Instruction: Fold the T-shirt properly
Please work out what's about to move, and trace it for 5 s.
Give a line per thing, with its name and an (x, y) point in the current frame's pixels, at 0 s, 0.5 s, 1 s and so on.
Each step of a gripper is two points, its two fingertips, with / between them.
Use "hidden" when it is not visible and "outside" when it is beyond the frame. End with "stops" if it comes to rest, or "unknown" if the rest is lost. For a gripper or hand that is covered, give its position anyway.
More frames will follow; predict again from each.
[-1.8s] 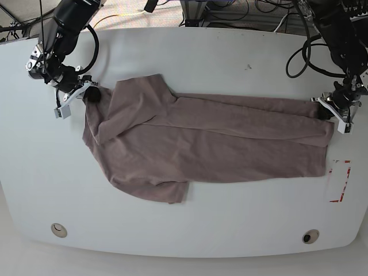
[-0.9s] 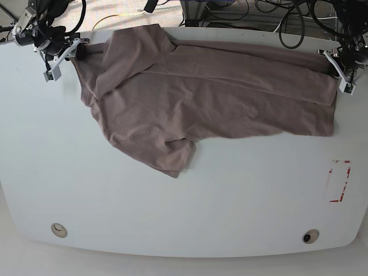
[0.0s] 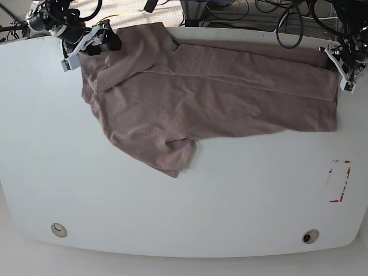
robot's left gripper: (340, 73)/(329, 69) (341, 73)/(329, 69) (341, 73)/(329, 69) (340, 73)/(329, 69) (341, 73)/(329, 69) (341, 73)/(329, 69) (340, 73)/(329, 69) (341, 73)/(329, 69) (344, 83)/(332, 78) (334, 102)/(322, 98) (340, 88)/(328, 85)
robot's right gripper: (117, 51)/(99, 55) (126, 38)/(109, 41) (125, 39)/(122, 39) (128, 53)/(128, 53) (123, 82)/(122, 83) (118, 93)/(118, 93) (110, 82)/(110, 83) (110, 65)/(109, 65) (92, 60)/(71, 65) (125, 78)/(118, 80) (104, 64)/(97, 66)

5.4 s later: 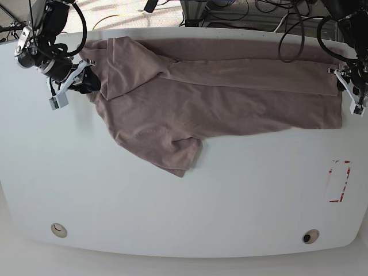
robot's left gripper: (352, 96)/(340, 93) (361, 101)/(349, 98) (364, 99)/(352, 97) (367, 109)/(355, 108) (362, 123)/(344, 128) (345, 124)/(328, 128) (331, 130)/(330, 130) (336, 133)/(332, 133) (347, 130)/(332, 132) (339, 137)/(325, 139) (330, 138)/(329, 138)
robot's right gripper: (97, 88)/(90, 90) (101, 135)/(89, 133) (115, 144)/(101, 143) (126, 142)/(117, 141) (123, 140)/(121, 140) (123, 140)/(121, 140) (123, 137)/(121, 137) (123, 137)/(121, 137) (123, 137)/(121, 137) (121, 137)/(119, 137) (119, 138)/(119, 138)

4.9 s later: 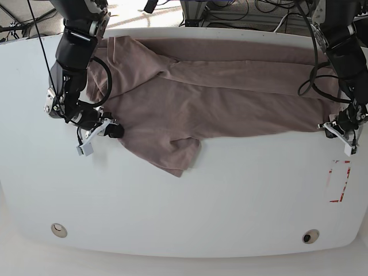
mauve T-shirt: (201, 91) (199, 97) (197, 98) (203, 82) (207, 74) (206, 75) (199, 88) (193, 99) stops
robot's left gripper: (330, 138)/(329, 138) (340, 138)/(339, 138) (342, 131)/(341, 130) (356, 101)/(356, 101) (357, 88)/(348, 86) (352, 97)/(336, 93) (345, 90)/(331, 86) (329, 108)/(314, 104) stops
robot's right gripper: (120, 137)/(119, 137) (114, 151)/(114, 151) (113, 138)/(113, 138) (108, 101)/(108, 101) (111, 78)/(104, 79) (127, 87)/(112, 92) (131, 80)/(127, 81) (104, 111)/(99, 112) (124, 136)/(107, 137) (137, 147)/(120, 148) (159, 145)/(142, 148)

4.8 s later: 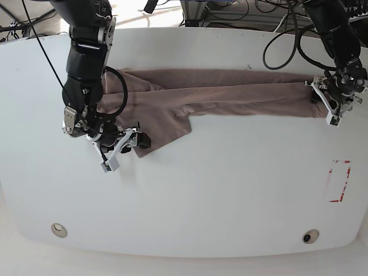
mauve T-shirt: (191, 100) (192, 99) (194, 97) (199, 95) (198, 95) (197, 94) (197, 95) (197, 97) (196, 97) (192, 99) (182, 101)
robot's left gripper: (329, 107)/(314, 103) (329, 107)/(314, 103) (328, 107)/(313, 103) (327, 106)/(312, 102) (327, 106)/(312, 102) (332, 103)/(316, 99) (347, 106)/(328, 105) (345, 92)/(326, 93) (333, 97)/(315, 97) (324, 95)/(322, 95) (264, 101)/(262, 99)
robot's right gripper: (144, 147)/(127, 149) (151, 144)/(146, 145) (137, 134)/(136, 134) (123, 98)/(123, 98) (102, 95)/(86, 98) (132, 93)/(120, 98) (140, 97)/(134, 99) stops

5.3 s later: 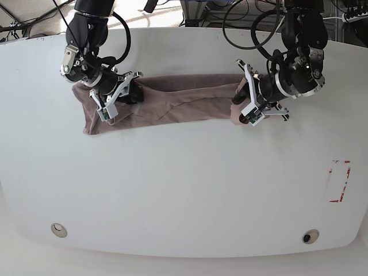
mauve T-shirt: (173, 101) (171, 101) (172, 100) (172, 99) (172, 99) (172, 99) (172, 99) (173, 99) (180, 99) (178, 100) (184, 99)
robot's left gripper: (236, 109)/(234, 107) (229, 111)/(227, 109) (229, 120)/(215, 107) (244, 119)/(230, 106) (256, 102)/(244, 90) (252, 112)/(239, 100) (240, 119)/(227, 106) (248, 121)/(234, 108) (270, 109)/(260, 103) (264, 111)/(259, 108) (257, 105)/(253, 103)
robot's right gripper: (139, 100)/(134, 102) (139, 100)/(134, 102) (139, 100)/(134, 101) (137, 101)/(132, 102) (125, 116)/(106, 120) (74, 112)/(60, 106) (93, 111)/(81, 105) (104, 115)/(92, 110) (114, 112)/(108, 111) (102, 120)/(101, 120) (123, 111)/(121, 112)

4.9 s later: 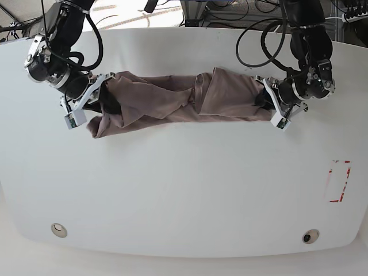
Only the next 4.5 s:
mauve T-shirt: (181, 100) (197, 95) (197, 97) (198, 98) (200, 97) (202, 97) (203, 96) (200, 99) (200, 99) (200, 109)
robot's left gripper: (262, 108)/(257, 105) (237, 101)/(233, 98) (225, 100)/(220, 97) (224, 100)/(220, 97) (238, 113)/(223, 102) (308, 118)/(295, 113) (319, 113)/(308, 106) (256, 114)/(246, 103) (221, 104)/(213, 93) (233, 119)/(225, 108)
robot's right gripper: (110, 114)/(108, 115) (176, 109)/(174, 110) (191, 110)/(189, 111) (215, 107)/(212, 109) (210, 100)/(194, 111) (208, 94)/(192, 105) (225, 88)/(220, 92) (197, 117)/(192, 120) (163, 132)/(158, 135) (153, 118)/(148, 120)

